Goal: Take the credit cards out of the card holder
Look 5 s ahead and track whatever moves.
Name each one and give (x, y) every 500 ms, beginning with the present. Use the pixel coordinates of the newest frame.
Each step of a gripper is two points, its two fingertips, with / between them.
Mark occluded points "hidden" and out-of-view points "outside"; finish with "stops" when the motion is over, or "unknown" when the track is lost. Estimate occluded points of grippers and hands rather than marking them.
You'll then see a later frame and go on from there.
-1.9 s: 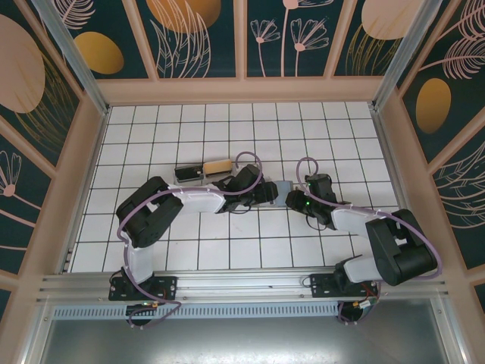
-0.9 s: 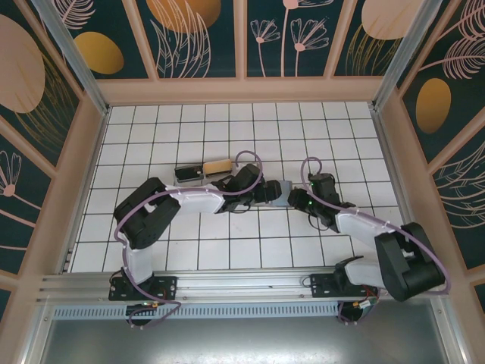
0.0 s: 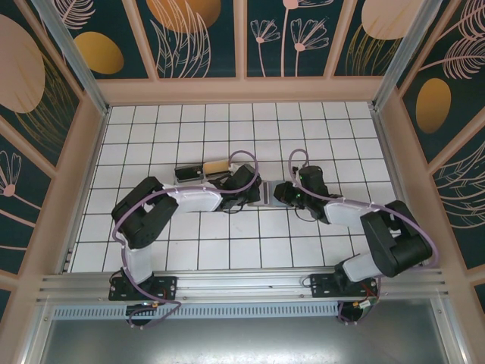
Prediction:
white card with black stripe: (259, 193) (259, 193) (259, 193) (260, 193) (263, 193) (265, 193) (265, 192) (264, 192) (266, 192) (276, 192) (288, 189)
robot's right gripper: (275, 191)/(277, 192) (269, 193)/(272, 194) (268, 194)/(270, 195) (271, 193)/(272, 194) (274, 194)/(275, 194) (277, 194)/(277, 194) (278, 193)/(280, 195) (274, 192)/(278, 194) (274, 193)/(274, 193) (286, 194)/(286, 194) (295, 189)/(296, 190)

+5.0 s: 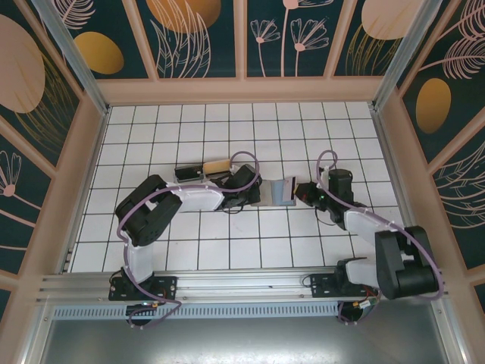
white card with black stripe: (288, 189) (285, 171) hidden hidden hidden hidden hidden hidden hidden hidden (220, 187)
robot's left gripper: (254, 194)/(254, 194) (233, 166)/(258, 160) (185, 179)/(210, 171) (162, 189)/(186, 179) (160, 191)/(184, 180) (159, 192)/(183, 181) (158, 193)/(182, 183) (159, 194)/(183, 183) (159, 194)/(184, 184) stops
robot's right gripper: (295, 190)/(296, 190) (292, 173)/(292, 173) (243, 179)/(244, 179) (222, 196)/(222, 195) (225, 193)/(224, 192) (225, 190)/(225, 190) (222, 189)/(222, 188) (223, 191)/(223, 188) (224, 189)/(224, 181) (225, 183)/(226, 175) (230, 182)/(233, 172)

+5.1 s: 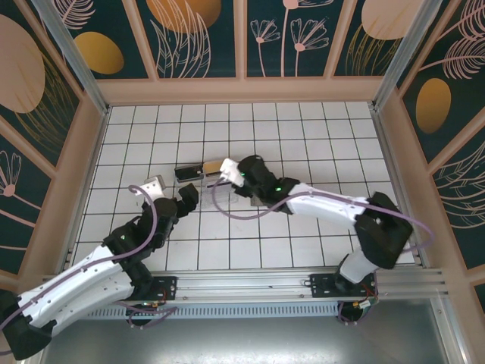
robot's left gripper: (164, 195)/(189, 186) (188, 185)/(214, 179) (234, 182)/(250, 180) (254, 187)/(261, 186) (255, 190)/(263, 189) (253, 193)/(261, 191) (256, 192)/(265, 191) (256, 192)/(266, 190) (260, 189)/(270, 187) (256, 190)/(275, 188) (255, 191)/(272, 189)
robot's right gripper: (237, 178)/(242, 167) (280, 157)/(302, 154) (294, 170)/(304, 174) (292, 191)/(298, 194) (291, 195)/(297, 198) stops

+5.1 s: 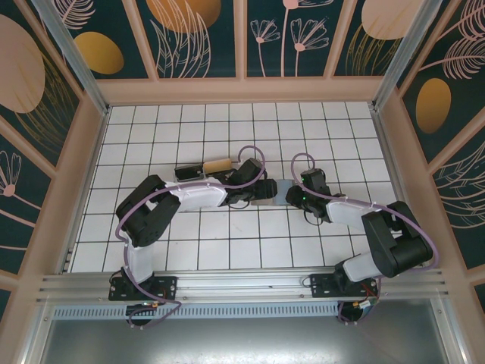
robot's left gripper: (255, 191)/(272, 189) (256, 194)/(272, 192) (257, 193)/(277, 191) (258, 193)/(278, 191) (262, 192)/(283, 190) (272, 188)/(291, 185) (281, 189)/(300, 186) (267, 184)/(281, 182) (257, 185)/(258, 185) (254, 191)/(255, 191) (255, 192)/(256, 192)
robot's right gripper: (290, 195)/(297, 198) (290, 195)/(297, 198) (290, 195)/(297, 198) (290, 195)/(297, 198) (290, 195)/(297, 198) (297, 193)/(304, 196) (303, 194)/(310, 198) (299, 192)/(306, 196) (284, 187)/(288, 189) (274, 187)/(276, 188) (272, 189)/(275, 190)

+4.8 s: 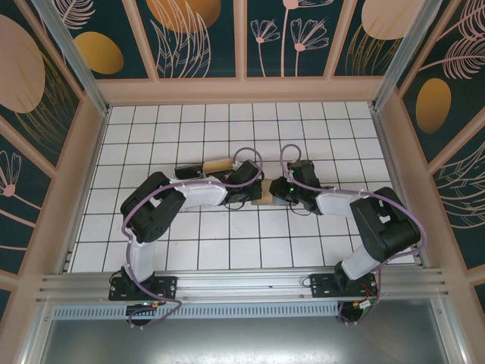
orange card: (264, 192) (264, 192) (264, 192) (267, 191) (269, 191) (271, 191) (287, 189) (294, 180) (279, 171) (238, 160) (220, 166)
robot's left gripper: (255, 192)/(255, 192) (255, 192)/(256, 192) (255, 192)/(256, 192) (255, 191)/(256, 191) (256, 192)/(256, 192) (256, 192)/(256, 192) (256, 192)/(257, 191) (254, 187)/(261, 186) (218, 159)/(243, 153) (174, 178)/(197, 170) (156, 186)/(177, 178)
robot's right gripper: (271, 187)/(273, 189) (272, 190)/(275, 192) (272, 191)/(274, 192) (277, 190)/(277, 191) (275, 190)/(278, 192) (277, 190)/(277, 191) (293, 188)/(293, 188) (300, 179)/(300, 180) (284, 172)/(285, 172) (239, 159)/(239, 159) (221, 171)/(221, 171)

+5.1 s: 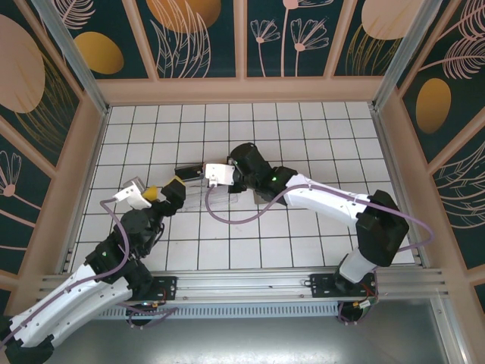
robot's left gripper: (156, 187)/(177, 178) (156, 189)/(177, 180) (154, 190)/(176, 181) (153, 190)/(175, 181) (152, 190)/(174, 181) (152, 190)/(174, 181) (156, 191)/(179, 182) (174, 176)/(202, 170) (160, 153)/(189, 145) (121, 170)/(147, 158) (113, 173)/(137, 160)
robot's right gripper: (222, 171)/(222, 170) (222, 171)/(222, 170) (220, 170)/(220, 170) (219, 173)/(219, 172) (220, 175)/(219, 168) (218, 168)/(218, 158) (225, 159)/(230, 145) (279, 157)/(303, 147) (315, 154)/(344, 158) (339, 159)/(365, 170) (345, 160)/(369, 172)

